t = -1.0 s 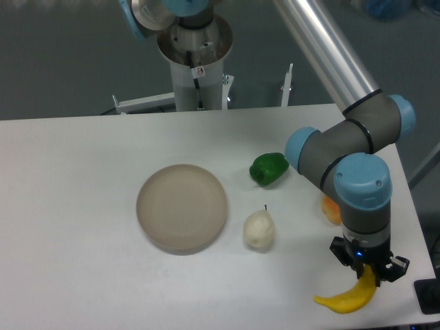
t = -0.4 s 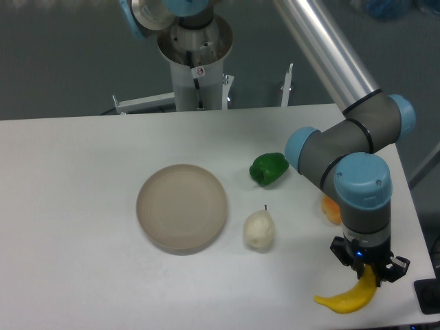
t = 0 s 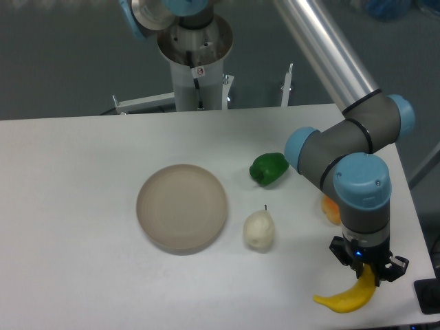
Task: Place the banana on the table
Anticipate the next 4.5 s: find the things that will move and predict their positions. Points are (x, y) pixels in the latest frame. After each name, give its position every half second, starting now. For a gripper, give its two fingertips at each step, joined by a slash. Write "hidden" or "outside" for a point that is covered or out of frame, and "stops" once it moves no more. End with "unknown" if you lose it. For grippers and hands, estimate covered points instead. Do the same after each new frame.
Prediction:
yellow banana: (363, 276) (358, 275) (339, 272) (330, 260) (323, 255) (318, 254) stops
gripper: (378, 282)/(362, 276) (375, 281)/(358, 275) (352, 273)/(336, 271) (342, 254)/(327, 254) (332, 248)/(318, 249) (328, 247)/(314, 248) (328, 248)/(309, 249) (350, 246)/(310, 249) (374, 250)/(330, 253) (393, 243)/(347, 237)

